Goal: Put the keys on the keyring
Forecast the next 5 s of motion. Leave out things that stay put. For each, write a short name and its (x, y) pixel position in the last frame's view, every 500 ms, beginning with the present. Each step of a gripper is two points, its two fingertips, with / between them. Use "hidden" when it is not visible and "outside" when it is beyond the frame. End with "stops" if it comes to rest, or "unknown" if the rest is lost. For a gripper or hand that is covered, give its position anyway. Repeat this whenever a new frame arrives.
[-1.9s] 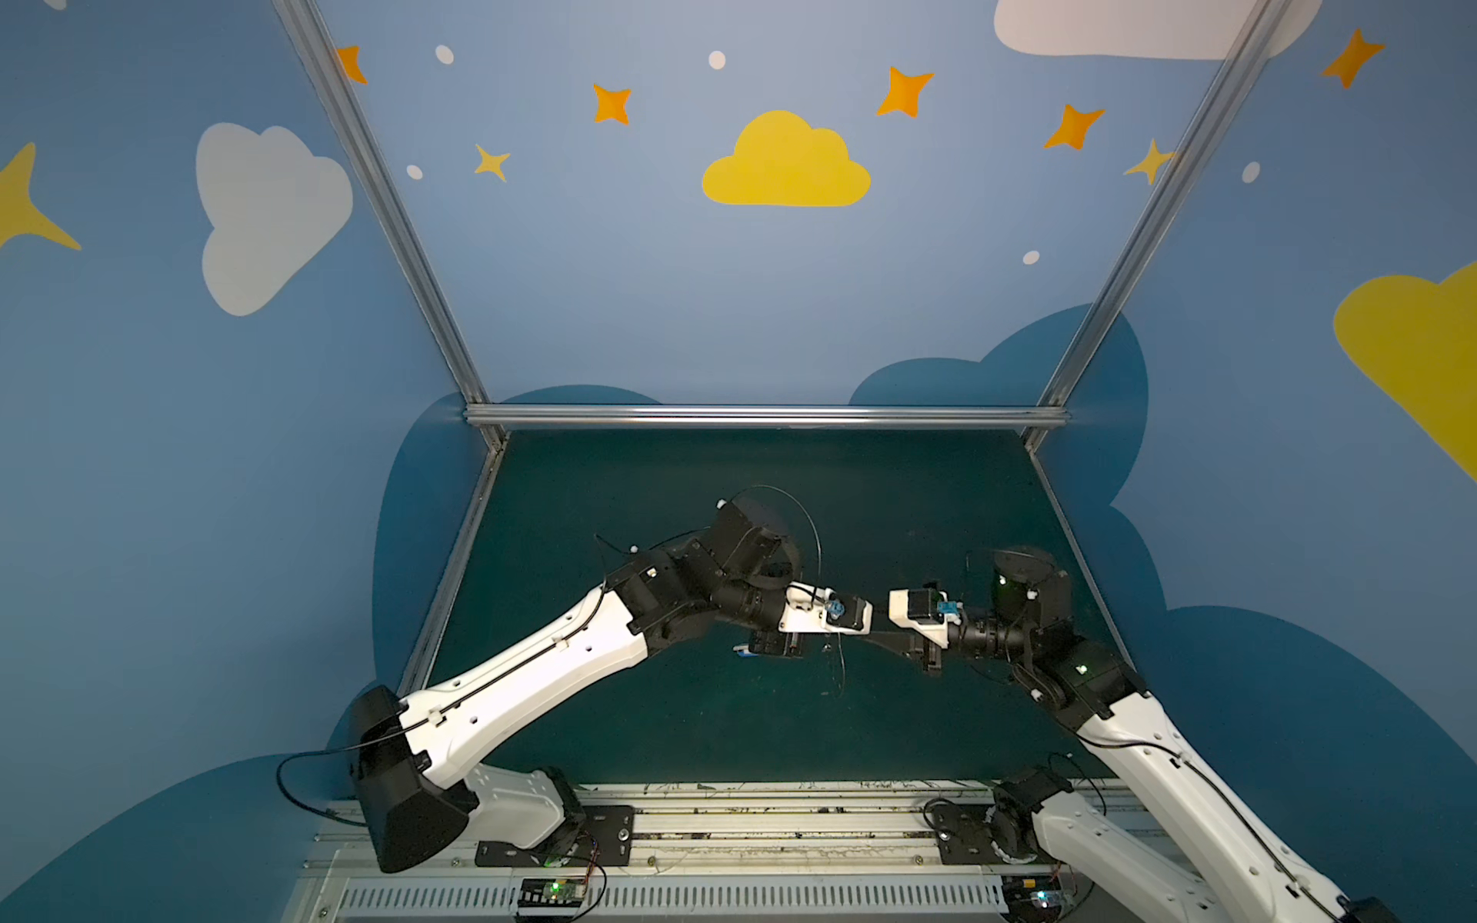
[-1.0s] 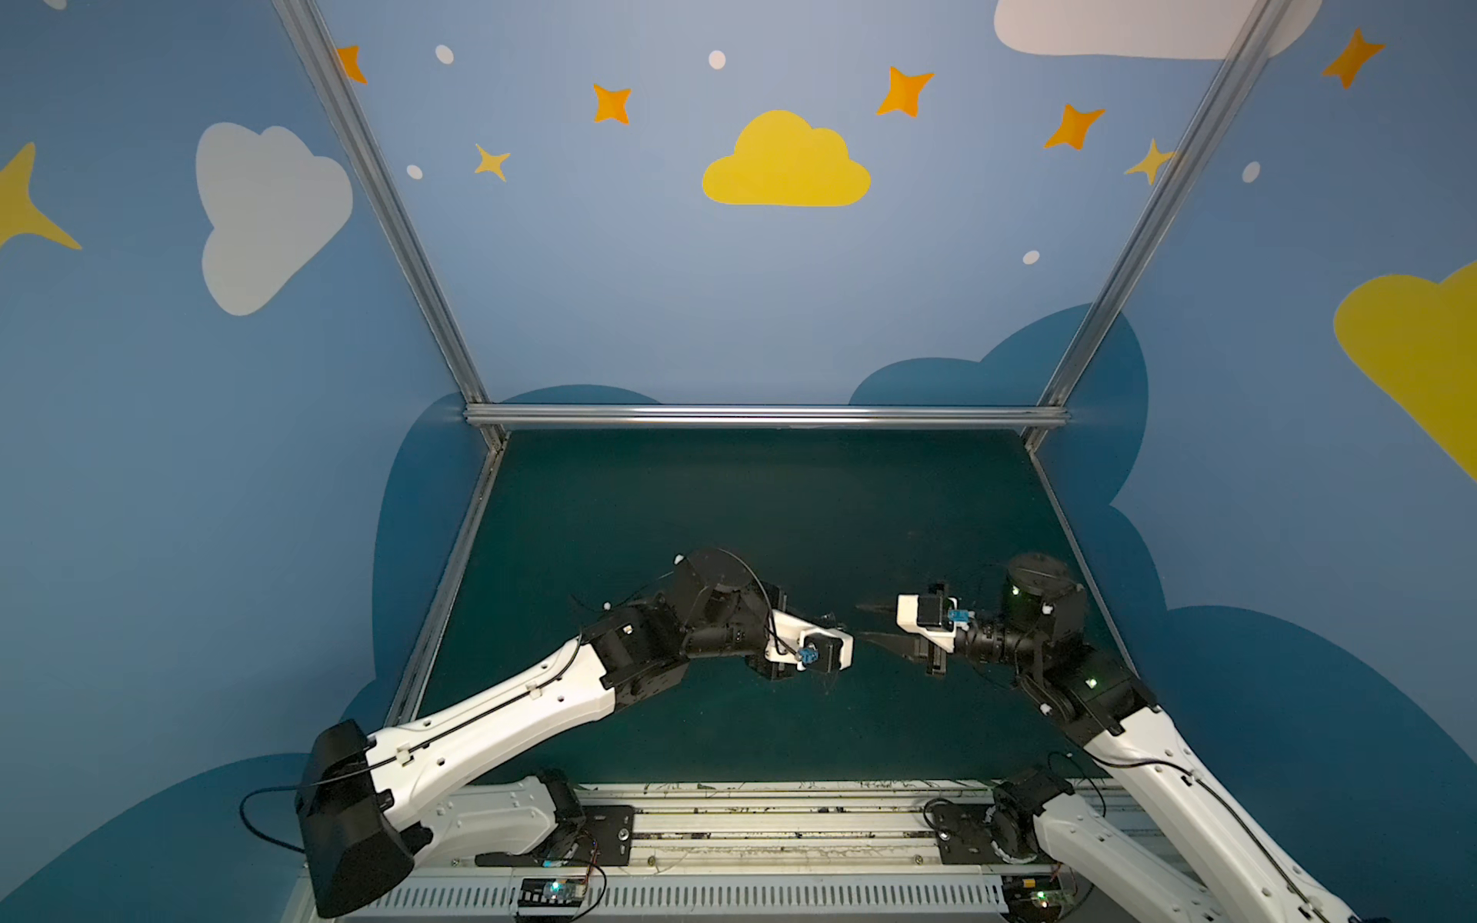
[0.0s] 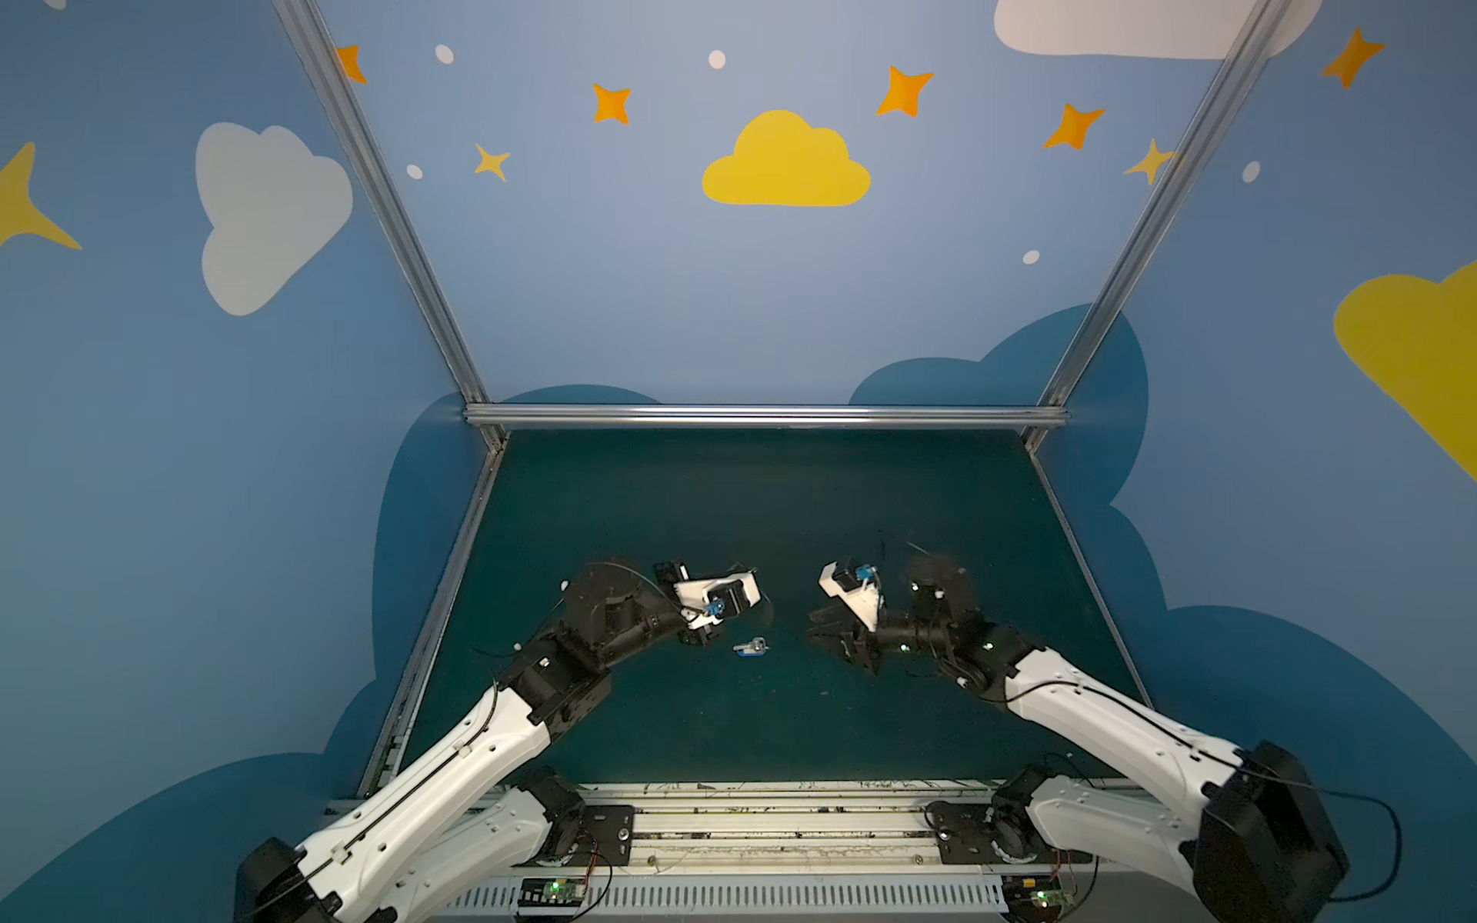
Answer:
metal keyring plate: (764, 616) (736, 616) (717, 619) (715, 623) (715, 623) (715, 623) (716, 623) (727, 621) (769, 622) (792, 630) (795, 625)
blue-headed key: (750, 648) (750, 648) (750, 648) (750, 648) (750, 649) (753, 650) (764, 644) (805, 615) (814, 602) stops
left gripper: (759, 591)/(762, 598) (728, 592)/(730, 599) (715, 596)/(718, 603) (715, 598)/(718, 605) (715, 598)/(718, 605) (715, 598)/(718, 605) (716, 597)/(718, 604) (727, 595)/(729, 602) (770, 593)/(770, 600) (798, 591)/(798, 598) (798, 586)/(798, 593)
right gripper: (808, 616)/(805, 637) (785, 628)/(781, 645) (775, 640)/(770, 654) (770, 642)/(768, 657) (766, 646)/(766, 655) (766, 647)/(766, 655) (775, 639)/(775, 646) (810, 601)/(810, 608) (816, 597)/(816, 604) stops

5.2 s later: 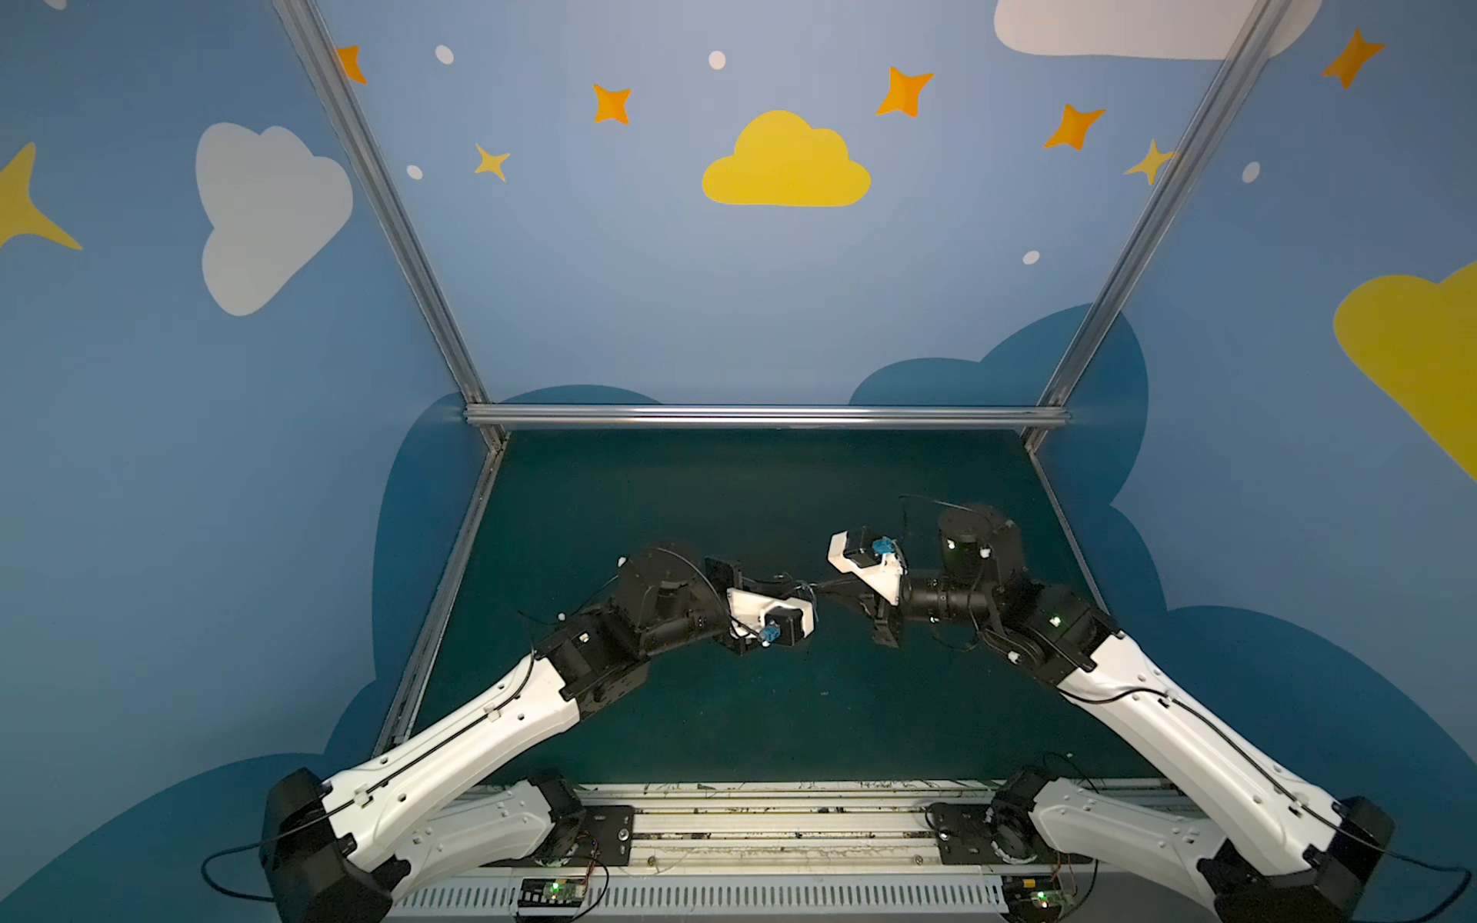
blue-headed key: (812, 591) (810, 595) (810, 600) (809, 604) (810, 605) (814, 602) (812, 605) (812, 612) stops

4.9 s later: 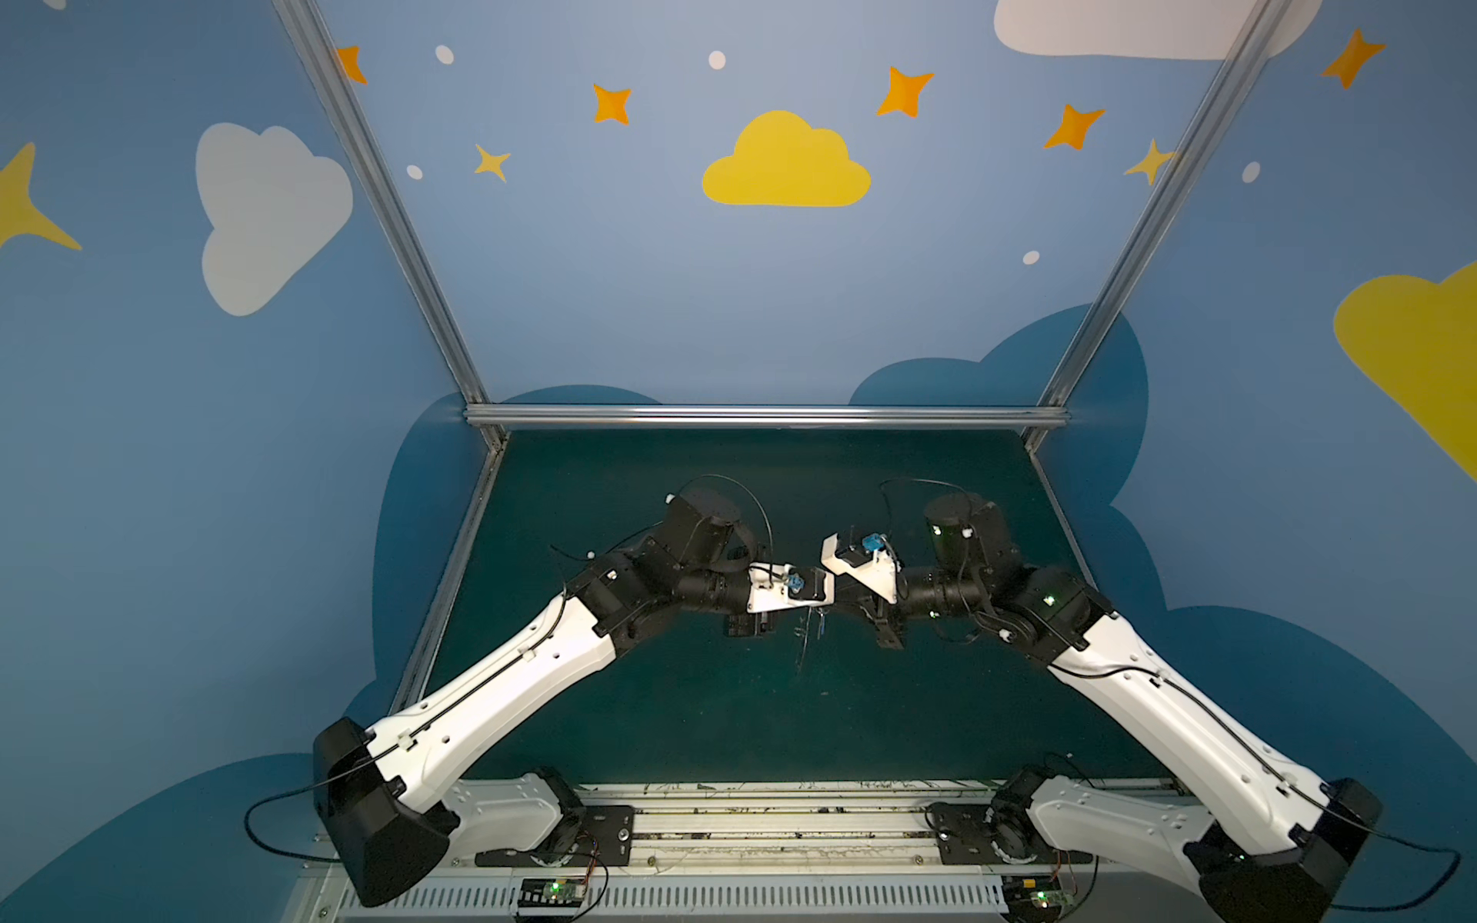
metal keyring plate: (805, 641) (813, 632) (815, 621) (822, 614) (825, 607) (831, 600) (831, 599) (831, 598) (829, 600) (823, 611) (822, 612)
blue-headed key: (819, 621) (824, 612) (826, 598) (831, 593) (830, 586) (835, 579) (836, 578) (837, 576) (838, 578) (840, 593) (838, 596)
left gripper: (819, 600)/(819, 607) (821, 591)/(821, 598) (822, 579)/(822, 586) (824, 572)/(824, 579) stops
right gripper: (822, 598)/(822, 605) (828, 589)/(829, 603) (833, 575)/(835, 598) (828, 570)/(833, 591) (829, 573)/(832, 589) (838, 575)/(838, 593) (839, 570)/(841, 591) (841, 565)/(844, 590) (841, 561)/(846, 587) (833, 562)/(839, 580) (833, 568)/(835, 575)

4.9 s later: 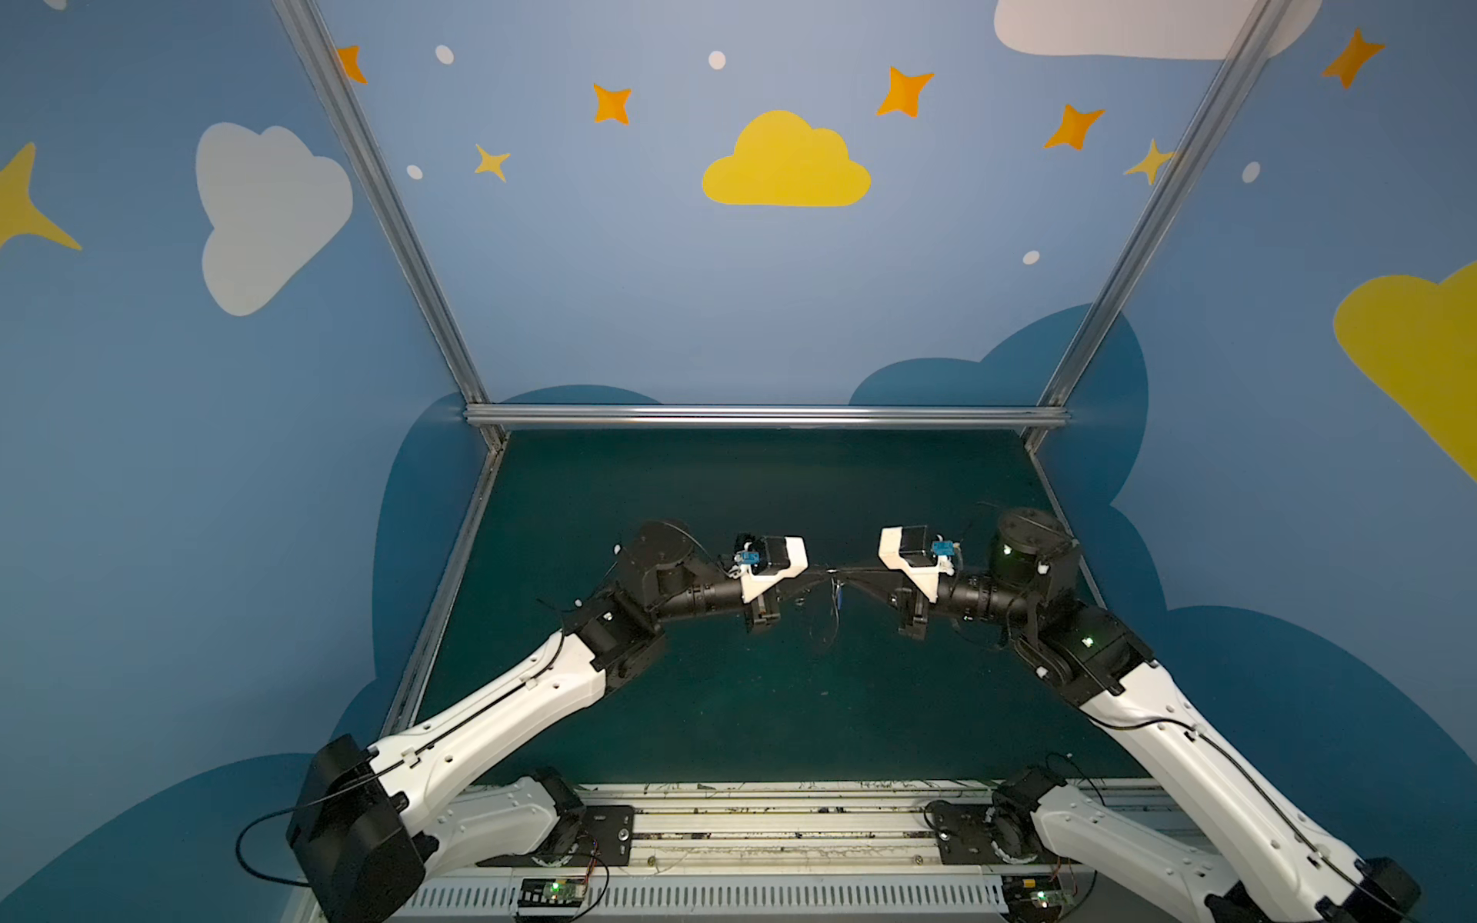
metal keyring plate: (822, 611) (823, 613) (824, 614) (826, 616) (824, 615) (829, 608) (841, 590) (844, 577) (848, 564) stops
blue-headed key: (838, 595) (839, 599) (840, 603) (838, 605) (839, 604) (838, 587) (849, 563) (850, 553) stops
left gripper: (828, 570)/(831, 577) (832, 573)/(833, 579) (836, 575)/(836, 582) (838, 579)/(838, 586) (838, 577)/(838, 584) (838, 565)/(838, 572) (838, 545)/(840, 551) (840, 533)/(842, 540) (842, 521)/(844, 528) stops
right gripper: (833, 568)/(835, 575) (834, 571)/(835, 578) (835, 575)/(835, 582) (836, 577)/(836, 584) (844, 576)/(842, 588) (857, 571)/(851, 593) (849, 554)/(847, 574) stops

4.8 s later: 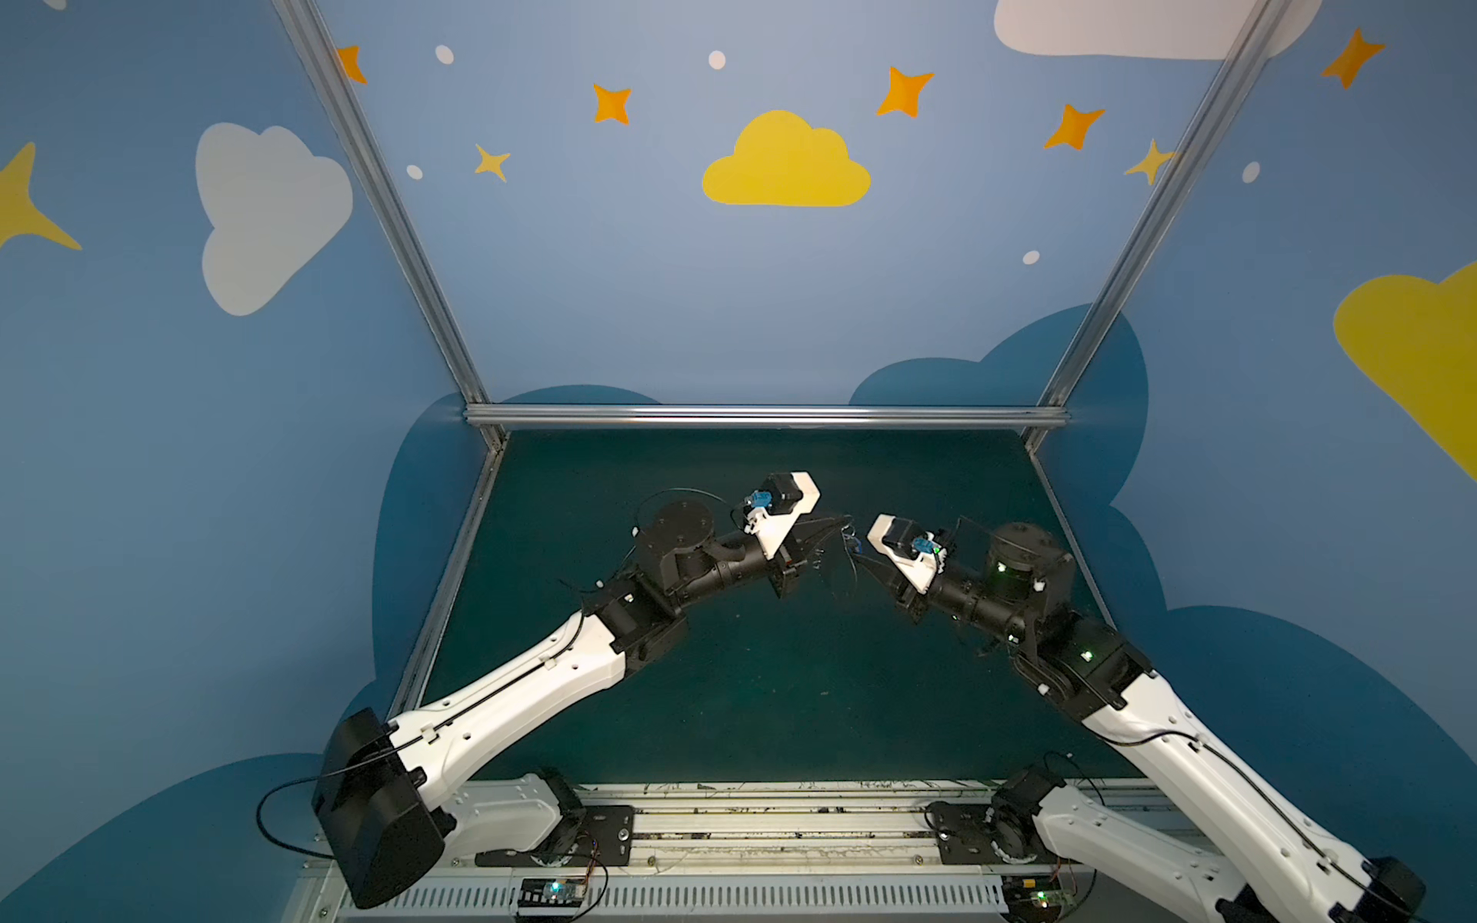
metal keyring plate: (847, 558) (842, 573) (836, 589) (829, 600) (828, 600) (833, 605) (833, 609) (829, 605) (827, 601) (832, 583) (846, 574)
blue-headed key: (854, 545) (851, 559) (849, 573) (844, 585) (842, 586) (847, 591) (845, 600) (843, 597) (843, 594) (850, 575) (857, 555)
left gripper: (847, 515)/(849, 521) (845, 529)/(847, 536) (843, 543)/(844, 550) (841, 554)/(841, 561) (840, 556)/(840, 563) (849, 563)/(849, 570) (852, 572)/(852, 579) (852, 572)/(852, 579) (852, 572)/(852, 579) (853, 554)/(855, 561) (856, 529)/(858, 536)

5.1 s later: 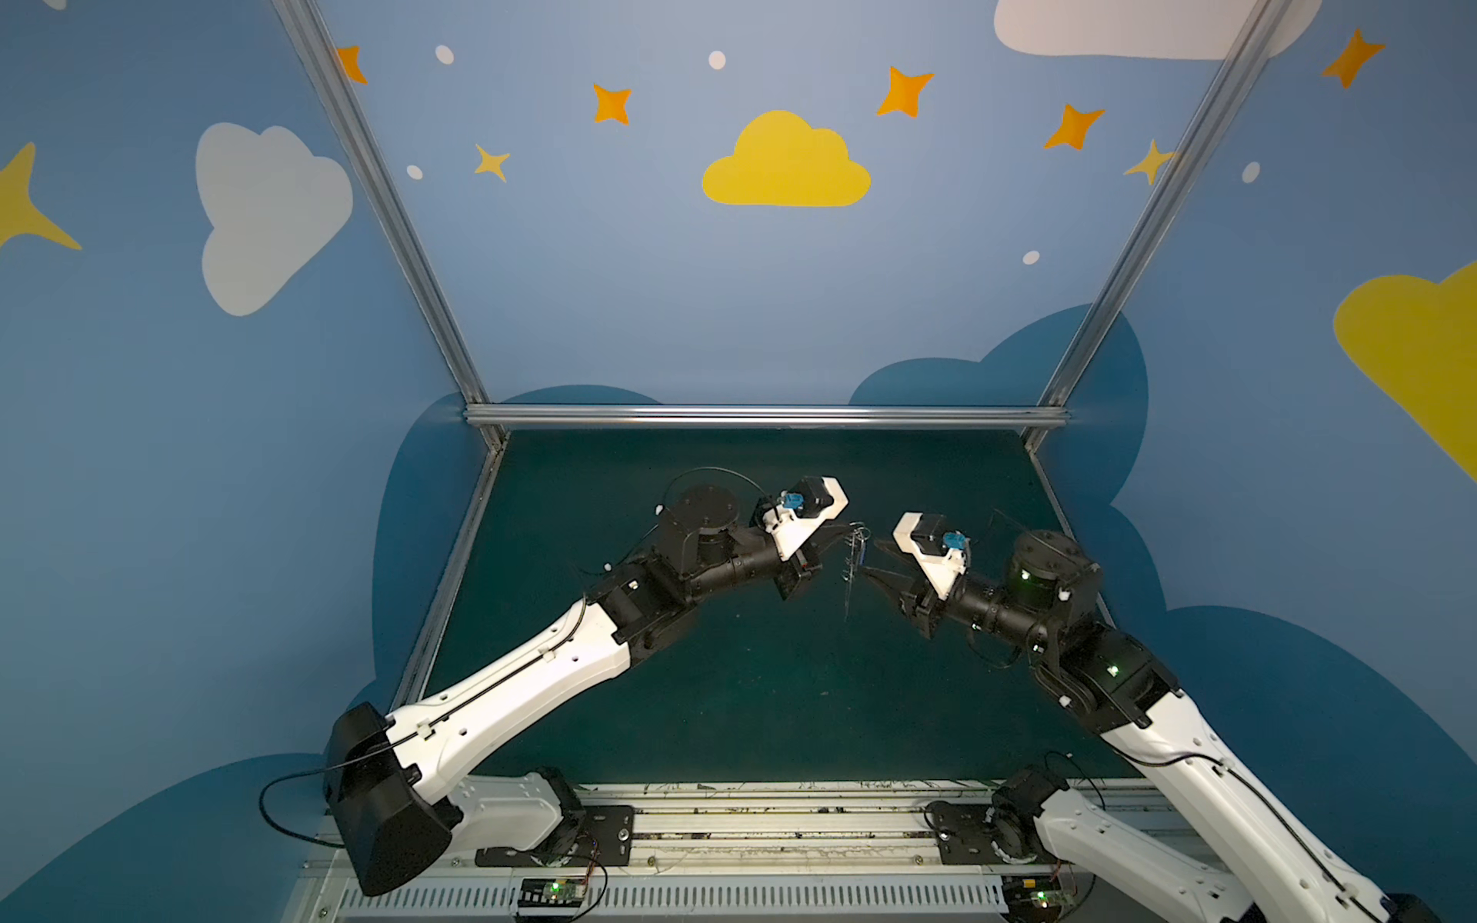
metal keyring plate: (849, 572) (851, 559) (857, 550) (865, 547) (842, 554) (840, 563) (847, 565) (845, 565) (847, 571) (864, 583) (864, 588)
blue-headed key: (859, 551) (865, 542) (866, 532) (865, 528) (859, 519) (859, 542) (865, 540) (849, 549) (842, 541) hidden hidden
right gripper: (872, 542)/(863, 570) (869, 534)/(860, 560) (870, 531)/(863, 552) (875, 533)/(868, 551) (893, 540)/(884, 556) (886, 510)/(877, 535) (865, 528)/(859, 545) (856, 540)/(849, 558) (874, 526)/(865, 549) (862, 533)/(857, 549) (862, 535)/(856, 549)

